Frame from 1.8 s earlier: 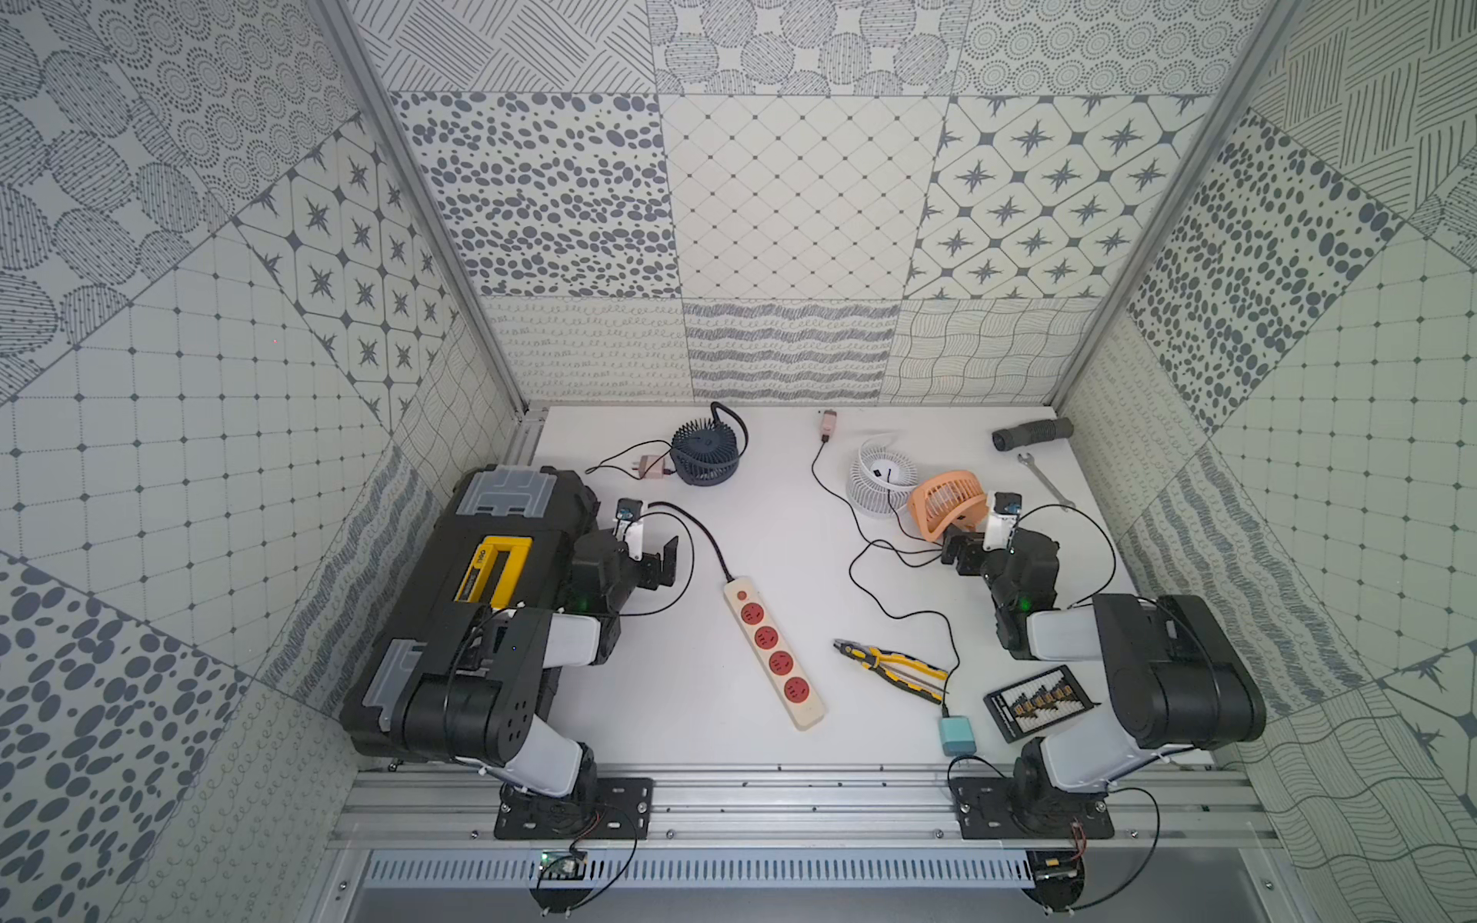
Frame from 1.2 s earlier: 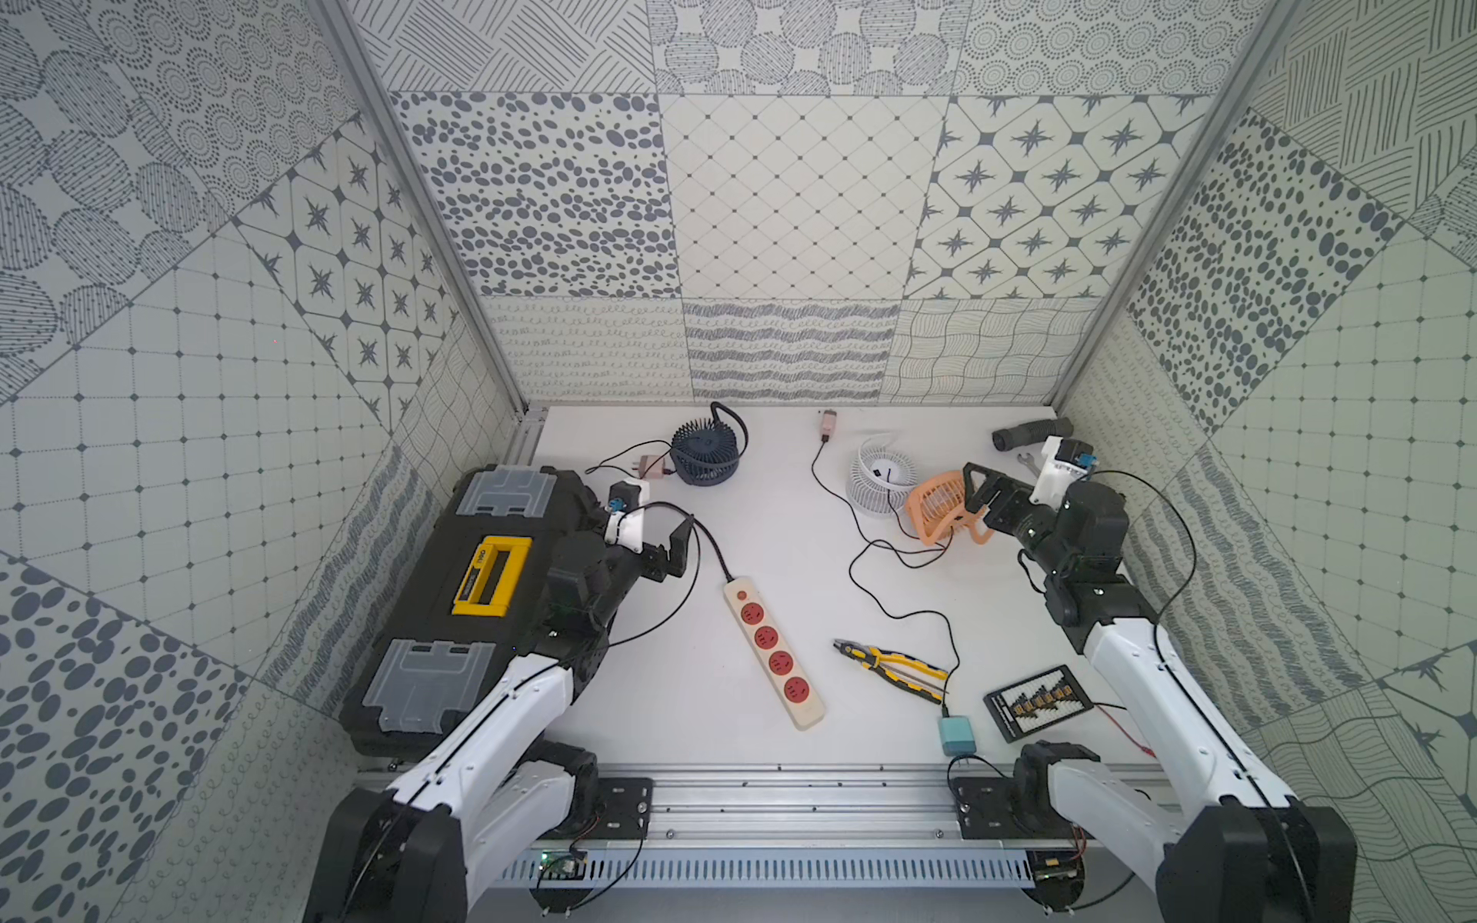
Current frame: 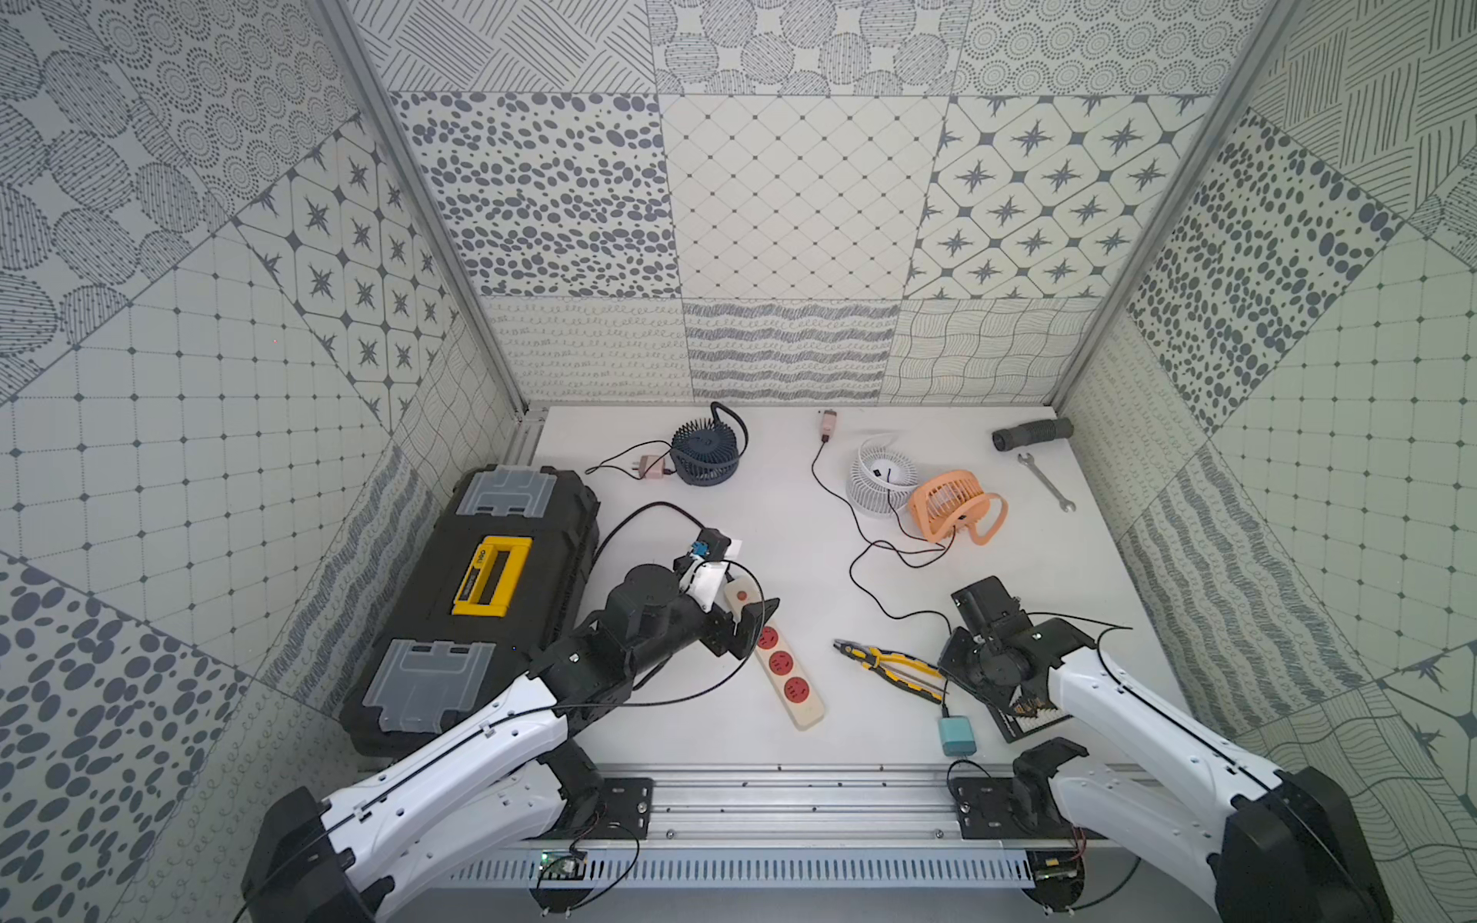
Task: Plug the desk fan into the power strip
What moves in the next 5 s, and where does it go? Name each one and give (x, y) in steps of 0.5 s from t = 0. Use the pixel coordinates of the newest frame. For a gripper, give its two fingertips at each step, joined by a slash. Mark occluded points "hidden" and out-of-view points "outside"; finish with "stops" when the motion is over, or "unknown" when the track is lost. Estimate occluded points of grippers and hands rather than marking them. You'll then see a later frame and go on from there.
teal plug adapter: (955, 736) (942, 698) (904, 609) (863, 593) (847, 607) (845, 607) (842, 599) (834, 594) (827, 591) stops
left gripper: (736, 579)/(780, 600) (756, 587)/(801, 611) (799, 597)/(845, 624) (822, 602)/(862, 633) (832, 603)/(867, 633) (835, 598)/(865, 621) (833, 593)/(858, 611) (827, 587)/(848, 604) (819, 581)/(840, 599) stops
right gripper: (939, 669)/(958, 639) (932, 638)/(943, 623) (912, 565)/(917, 558) (866, 545)/(869, 540) (835, 546)/(837, 542) (834, 545)/(836, 539) (841, 547)/(843, 539) (843, 581)/(844, 557) (838, 609)/(839, 573) (828, 609)/(830, 573) (817, 599)/(820, 565)

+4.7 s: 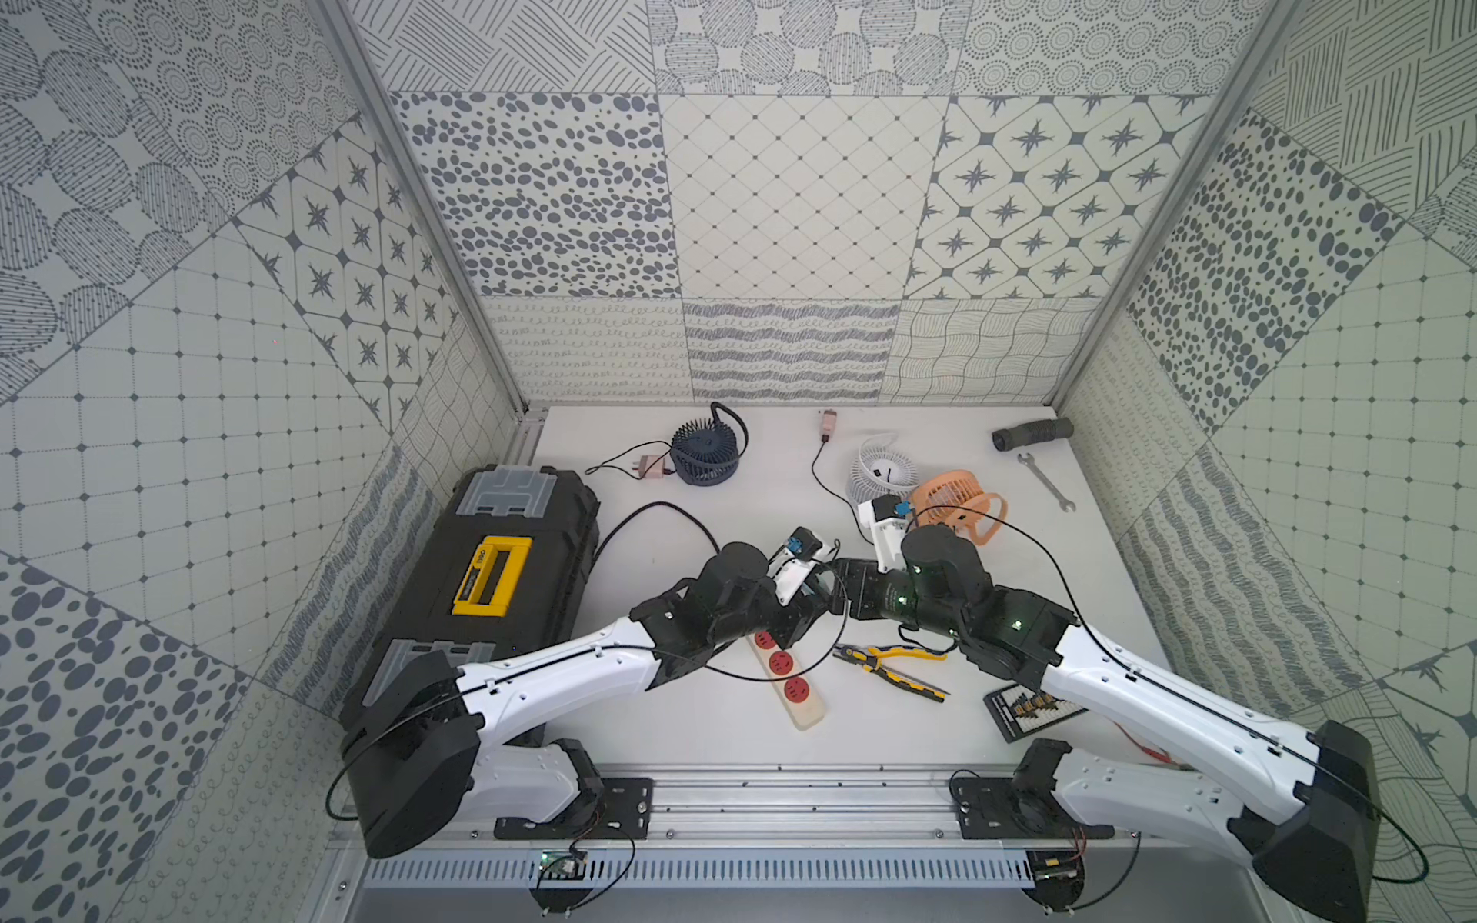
teal plug adapter: (824, 586) (819, 588) (813, 590) (814, 600) (816, 606) (826, 611) (817, 665) (804, 682) (801, 685) hidden hidden
left gripper: (815, 579)/(833, 595) (812, 581)/(831, 600) (808, 583)/(829, 606) (810, 591)/(830, 614) (808, 593)/(833, 620) (792, 603)/(823, 632) (757, 643)/(778, 667) stops
right gripper: (822, 600)/(824, 565) (817, 598)/(820, 564) (817, 596)/(821, 563) (817, 601)/(823, 569) (815, 602)/(824, 577) (821, 611)/(828, 592) (804, 669)/(817, 651) (793, 686)/(809, 668) stops

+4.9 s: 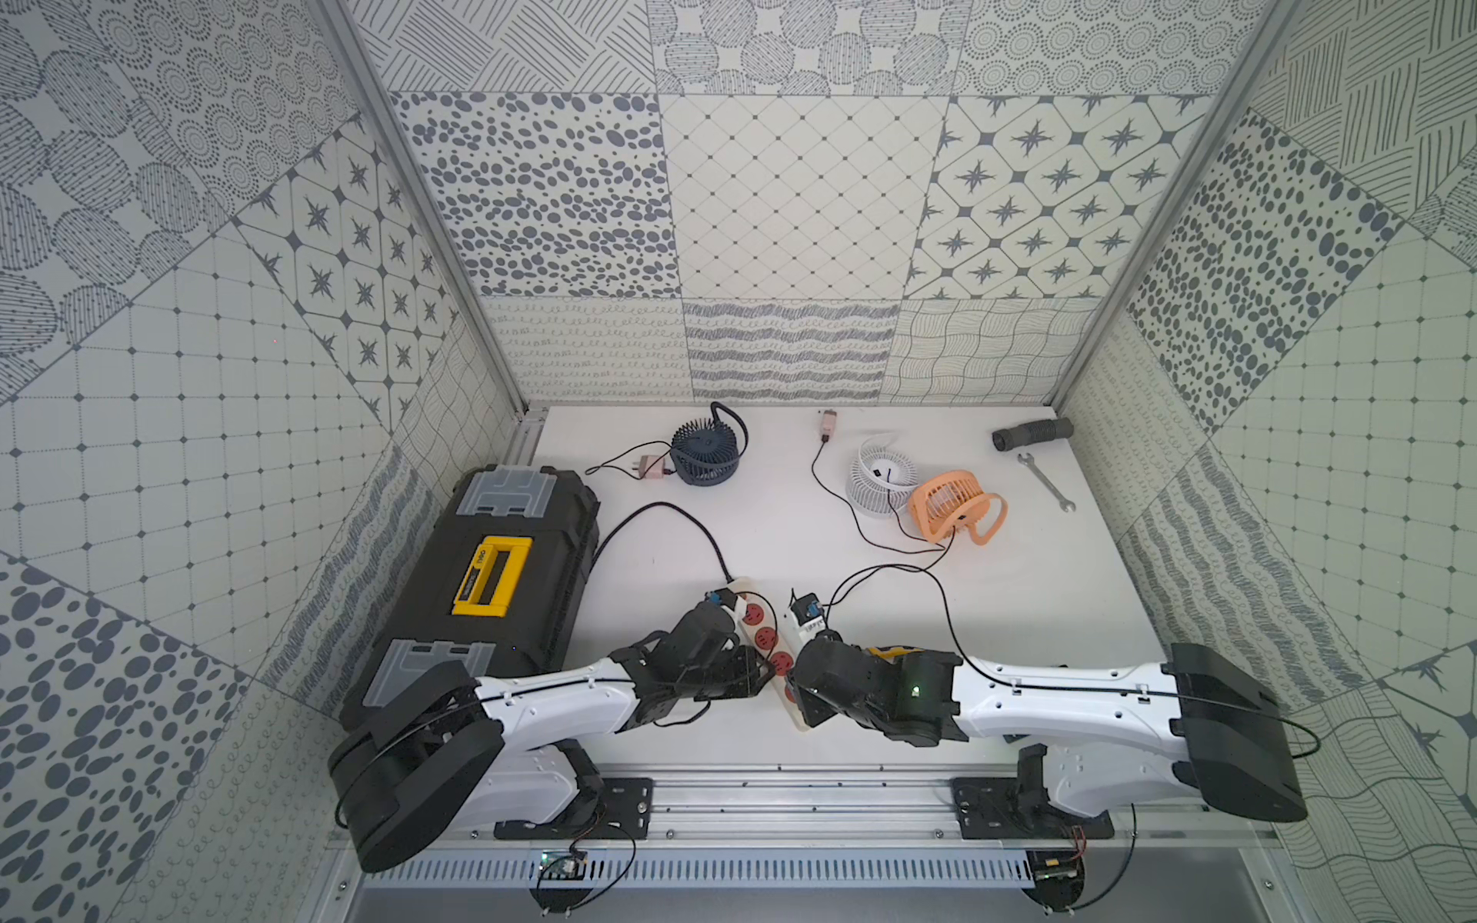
left gripper: (759, 651)/(775, 674) (760, 650)/(776, 673) (761, 649)/(778, 672) (762, 648)/(778, 671) (766, 646)/(780, 669) (764, 644)/(778, 667) (764, 644)/(778, 667) (766, 640)/(780, 663) (760, 625)/(776, 646) (734, 581)/(766, 595) (726, 553)/(755, 566)
right gripper: (789, 690)/(808, 674) (787, 690)/(808, 677) (785, 692)/(810, 680) (782, 692)/(810, 683) (780, 692)/(812, 688) (782, 690)/(815, 688) (782, 690)/(815, 688) (778, 692)/(821, 682) (814, 684)/(816, 645) (870, 586)/(870, 549) (822, 505)/(822, 474)

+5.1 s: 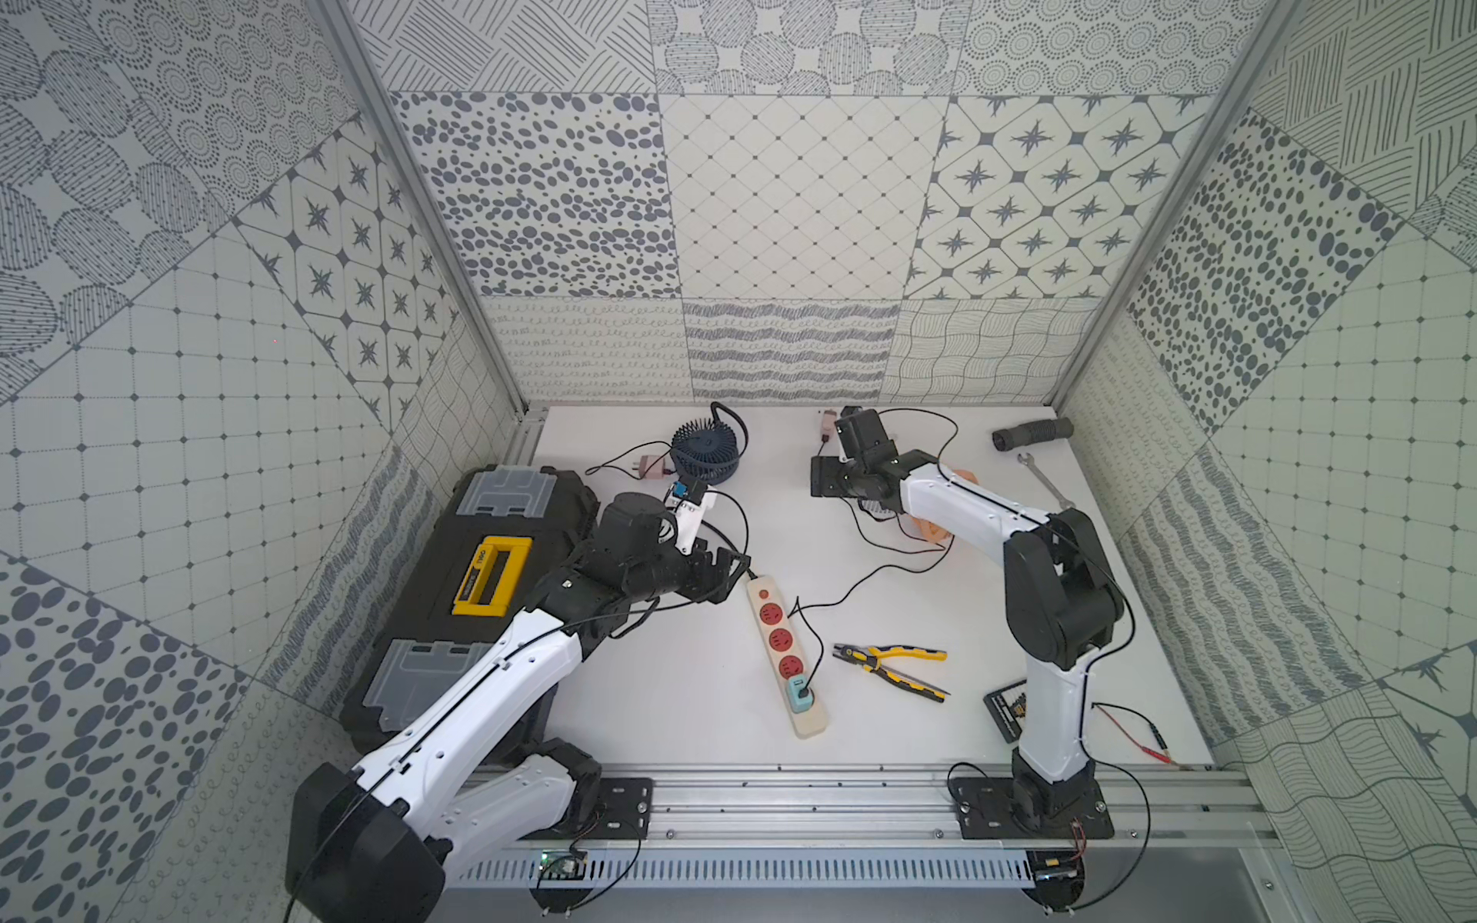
pink plug adapter: (826, 425) hidden hidden hidden hidden hidden (825, 488) (806, 577) (810, 605) stops
left gripper: (725, 547)/(752, 561) (723, 547)/(748, 561) (722, 546)/(747, 560) (720, 545)/(745, 558) (718, 545)/(745, 558) (724, 548)/(751, 562) (747, 560)/(770, 579) (780, 577)/(795, 606) (791, 588)/(804, 613) (798, 599)/(810, 619) (797, 599)/(806, 617)
right gripper: (812, 489)/(812, 459) (806, 457)/(814, 429) (805, 438)/(824, 417) (815, 434)/(835, 423) (815, 435)/(833, 425) (823, 452)/(837, 438) (827, 502)/(836, 487) (816, 591)/(821, 575) (817, 617)/(824, 601) stops

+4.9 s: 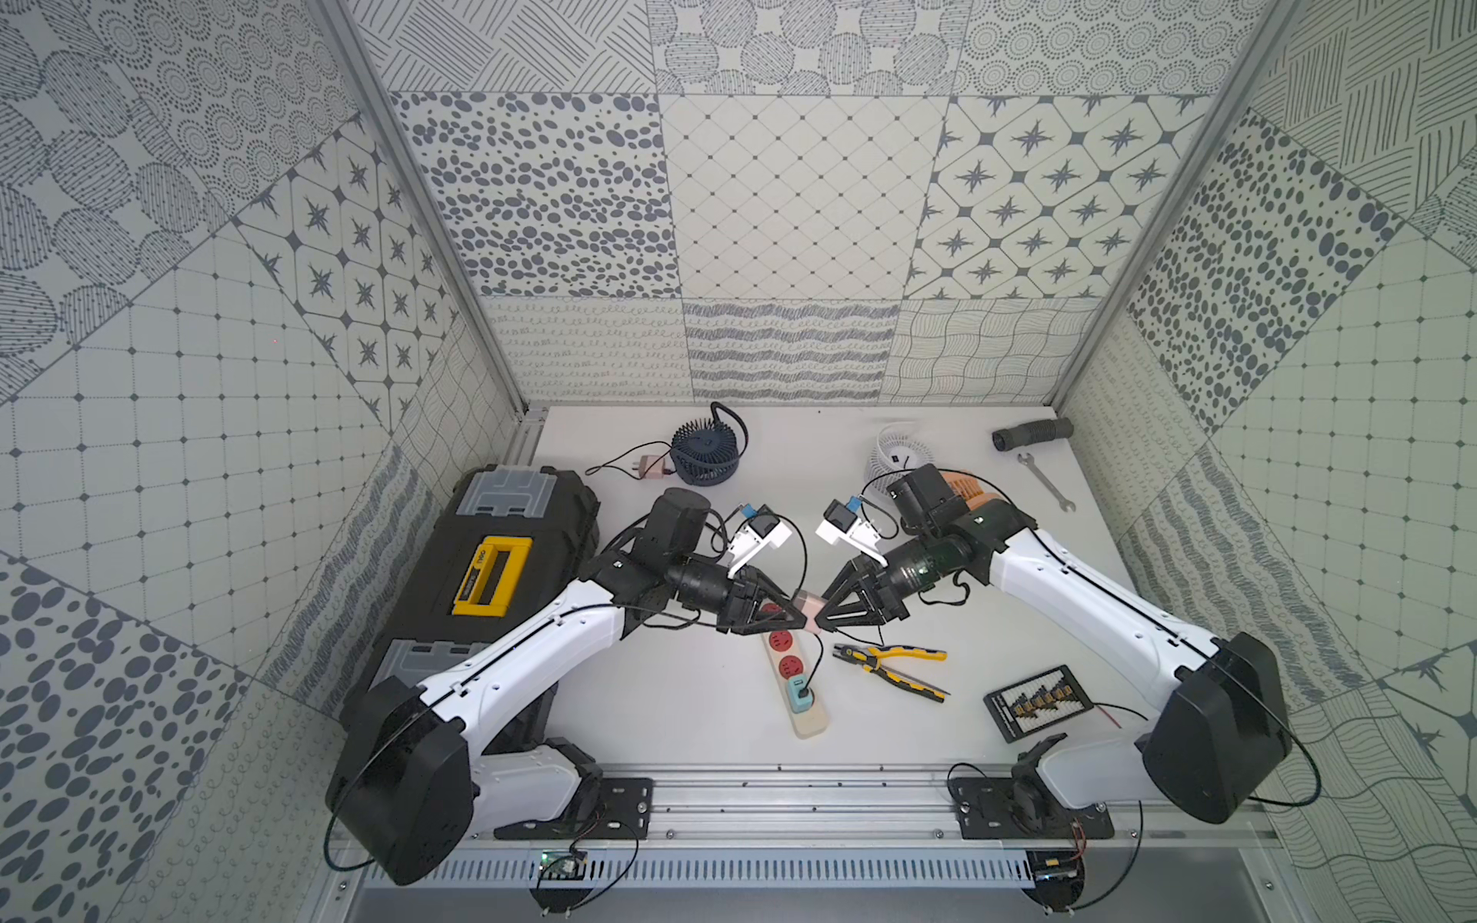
pink plug adapter: (810, 609) (799, 589) (790, 568) (784, 547) (774, 539) (778, 537) (781, 540) (782, 545) (793, 558) (780, 600) hidden
left gripper: (798, 602)/(808, 621) (789, 588)/(798, 602) (781, 570)/(790, 582) (773, 549)/(784, 563) (765, 542)/(779, 553) (769, 539)/(782, 551) (772, 542)/(787, 555) (773, 547)/(789, 563) (769, 568)/(785, 582) (750, 618)/(766, 632) (736, 625)/(752, 639)
right gripper: (817, 623)/(824, 605) (829, 599)/(833, 587) (832, 578)/(834, 570) (816, 562)/(812, 549) (831, 555)/(838, 543) (810, 563)/(817, 547) (794, 561)/(804, 543) (788, 552)/(802, 535) (795, 561)/(809, 548) (771, 598)/(787, 584) (766, 623)/(782, 605)

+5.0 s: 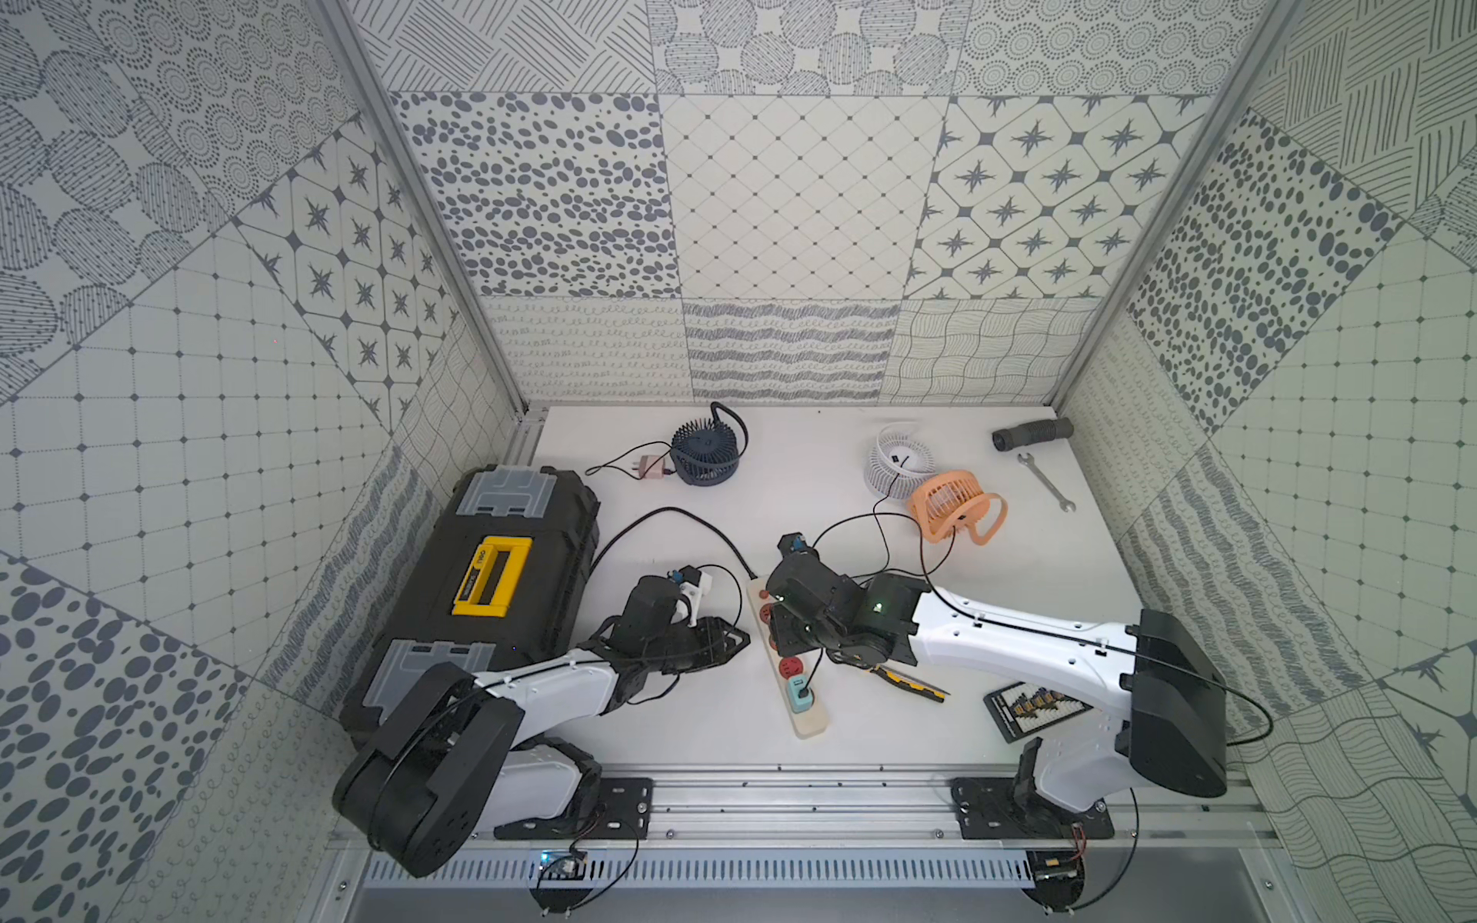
left gripper: (736, 625)/(752, 639) (745, 609)/(762, 628) (750, 607)/(764, 630) (750, 607)/(764, 630) (750, 607)/(764, 630) (752, 607)/(764, 630) (752, 604)/(764, 627) (752, 601)/(764, 624) (752, 598)/(764, 621) (749, 590)/(760, 613) (745, 584)/(757, 607)

